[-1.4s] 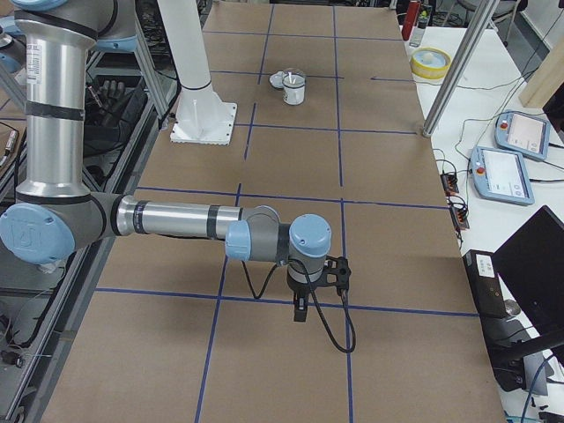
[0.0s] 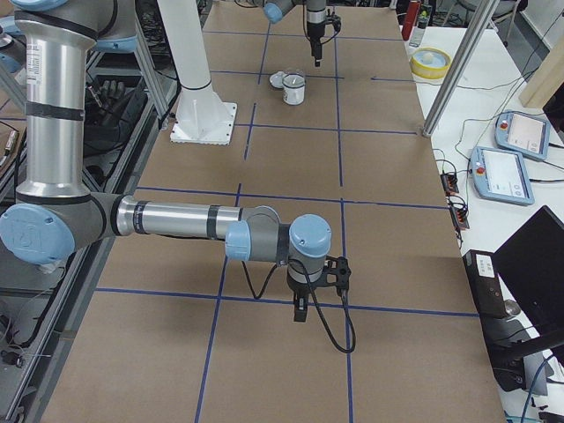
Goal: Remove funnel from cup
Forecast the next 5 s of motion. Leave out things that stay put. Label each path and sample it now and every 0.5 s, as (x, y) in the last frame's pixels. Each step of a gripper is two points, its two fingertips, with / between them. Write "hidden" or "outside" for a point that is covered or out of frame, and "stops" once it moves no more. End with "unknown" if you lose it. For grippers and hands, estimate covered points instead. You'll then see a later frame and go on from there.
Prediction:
clear funnel: (293, 78) (293, 78) (293, 78) (294, 76) (296, 67) (298, 58) (302, 50) (330, 59) (351, 73) (359, 82) (367, 91)
robot's left gripper: (311, 62)/(314, 71) (297, 79)/(299, 88) (293, 85)/(294, 91) (293, 87)/(294, 91) (293, 88)/(293, 90) (291, 81)/(291, 81) (304, 53)/(304, 53) (337, 56)/(337, 56) (365, 72)/(366, 72) (375, 81)/(375, 81) (373, 85)/(374, 85)

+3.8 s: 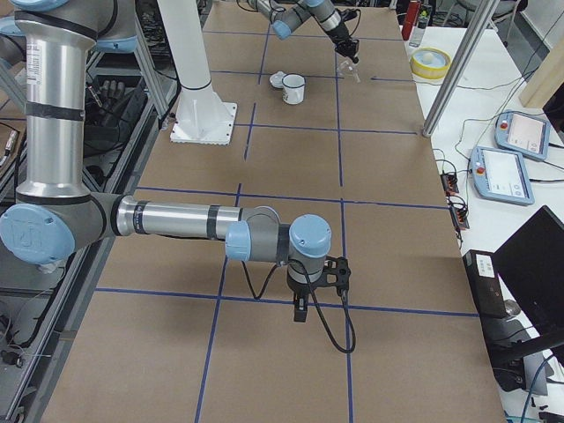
clear funnel: (348, 70) (356, 78) (363, 87) (368, 92) stops
robot's left gripper: (354, 66)/(355, 65) (372, 78)/(373, 78) (374, 84)/(375, 83) (368, 87)/(375, 84) (360, 77)/(371, 73) (333, 54)/(337, 55) (301, 44)/(300, 47) (281, 57)/(280, 64) (280, 68)/(279, 77) (281, 73)/(280, 81) (279, 75)/(279, 82)

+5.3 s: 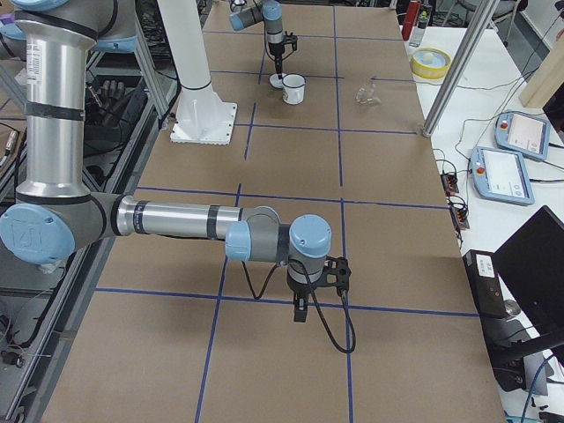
white lid with knob: (280, 80) (282, 73) (283, 66) (288, 69) (292, 71) (295, 74) stops
robot's left gripper: (279, 75)/(279, 82) (279, 77)/(279, 80) (282, 62)/(282, 65) (283, 48)/(283, 51) (291, 64)/(291, 68) (294, 72)/(294, 76) stops

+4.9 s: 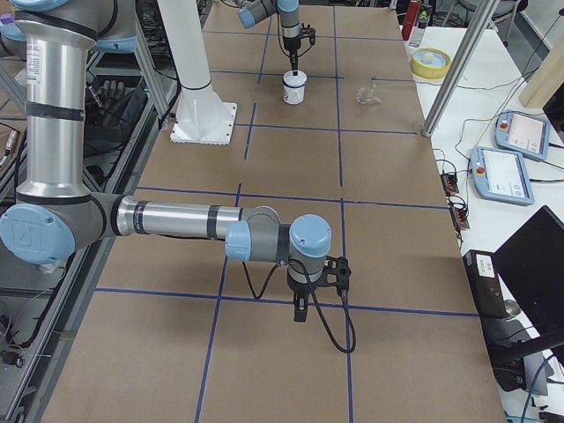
robot's left gripper: (294, 74)/(294, 78) (294, 74)/(294, 79) (293, 75)/(293, 79) (293, 75)/(293, 79) (293, 69)/(293, 79) (304, 51)/(302, 60) (318, 17)/(314, 25) outside outside stops

